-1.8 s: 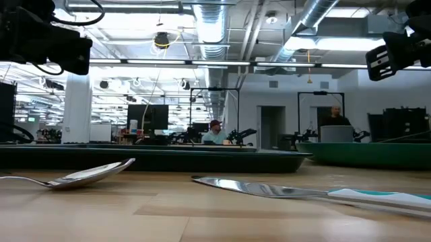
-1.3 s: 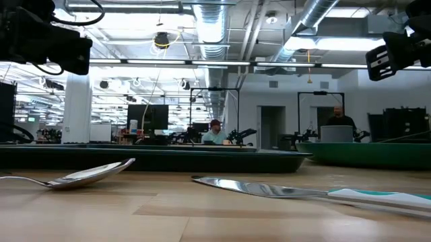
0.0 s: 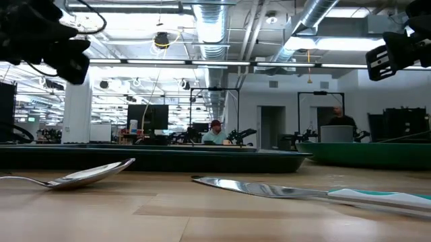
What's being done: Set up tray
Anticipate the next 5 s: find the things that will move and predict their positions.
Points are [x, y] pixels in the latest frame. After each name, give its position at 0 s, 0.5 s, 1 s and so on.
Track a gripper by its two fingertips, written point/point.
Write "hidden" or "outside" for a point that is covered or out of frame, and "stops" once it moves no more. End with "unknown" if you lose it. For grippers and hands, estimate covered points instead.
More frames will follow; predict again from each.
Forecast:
robot's left gripper: [88, 45]/[79, 35] [102, 48]/[99, 35] [112, 57]/[112, 46] [112, 61]/[112, 51] stops
robot's right gripper: [409, 24]/[386, 36] [381, 35]/[365, 46] outside/[350, 8] [338, 3]/[335, 17] [305, 34]/[313, 38] [310, 90]/[318, 88] [315, 113]/[323, 110] [318, 123]/[325, 120] [318, 123]/[326, 121] [329, 131]/[336, 128] [328, 134]/[332, 132]

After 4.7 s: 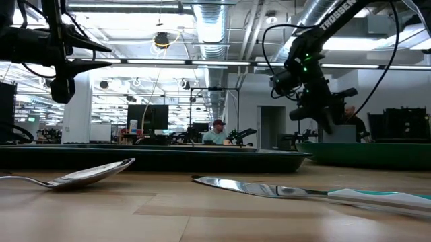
grey cup: [339, 141] [342, 135] [319, 116] [265, 97] [237, 114] [238, 130] [235, 130] [240, 136] stops
robot's right gripper: [329, 134]/[337, 130] [329, 133]/[330, 133] [307, 111]/[307, 111] [248, 79]/[248, 79] [224, 100]/[224, 100] [227, 118]/[227, 118] [222, 117]/[222, 117] [227, 124]/[227, 124] [224, 123]/[227, 124] [216, 109]/[222, 110] [252, 73]/[257, 74]

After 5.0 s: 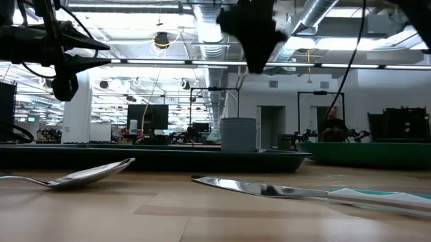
green plate: [377, 155] [377, 155] [377, 155] [377, 155] [376, 154] [376, 154] [349, 120] [331, 87] [313, 66] [250, 68] [208, 95]
robot's right gripper: [252, 73]/[257, 74] [309, 72]/[315, 72] [331, 125]/[340, 125] [324, 143]/[332, 143] [330, 158]/[336, 156] [334, 158]/[334, 158] [303, 112]/[303, 112] [278, 49]/[278, 49] [279, 18]/[279, 18] [275, 15]/[275, 15] [235, 72]/[235, 72]

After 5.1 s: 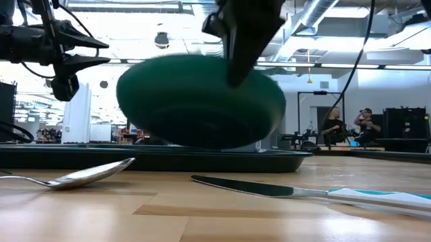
green plate: [201, 101] [203, 129] [206, 130] [206, 145] stops
robot's left gripper: [110, 59]/[109, 49] [110, 59]/[109, 49] [110, 59]/[109, 49] [110, 59]/[109, 49] [110, 59]/[109, 49] [110, 59]/[109, 48] [107, 56]/[105, 44] [106, 55]/[103, 43] [104, 53]/[101, 42] stops
robot's right gripper: [233, 87]/[233, 87] [221, 130]/[221, 130] [230, 132]/[227, 132] [229, 132]/[226, 133] [252, 74]/[249, 79] outside [397, 23]/[408, 25] outside outside outside outside

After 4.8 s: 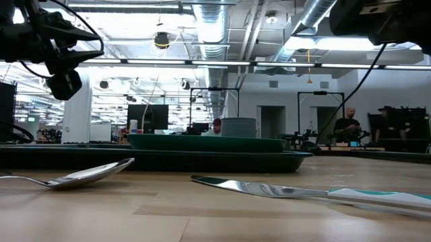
dark grey bowl: hidden hidden hidden [408, 99] [323, 63] [264, 64] [230, 82] [226, 83] [210, 79] [212, 90] [213, 101]
robot's right gripper: outside outside outside [396, 81]/[397, 81] [279, 42]/[279, 42] [236, 40]/[236, 40] [205, 56]/[205, 56] [202, 58]/[202, 58] [209, 59]/[209, 59] [236, 88]/[236, 88] [225, 90]/[225, 90]

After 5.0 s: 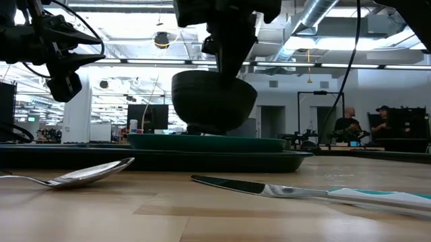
dark grey bowl: [213, 101] [214, 113] [215, 122] stops
robot's left gripper: [104, 57]/[102, 45] [104, 57]/[102, 45] [104, 57]/[102, 45] [104, 57]/[102, 45] [104, 57]/[102, 45] [104, 56]/[101, 45] [101, 55]/[98, 43] [102, 55]/[99, 43] [109, 61]/[109, 50] [111, 64]/[111, 54] [112, 67]/[113, 57]
robot's right gripper: [225, 90]/[225, 90] [226, 112]/[226, 112] [229, 111]/[227, 112] [226, 87]/[223, 92] outside/[223, 1] outside/[271, 1] outside outside outside outside outside

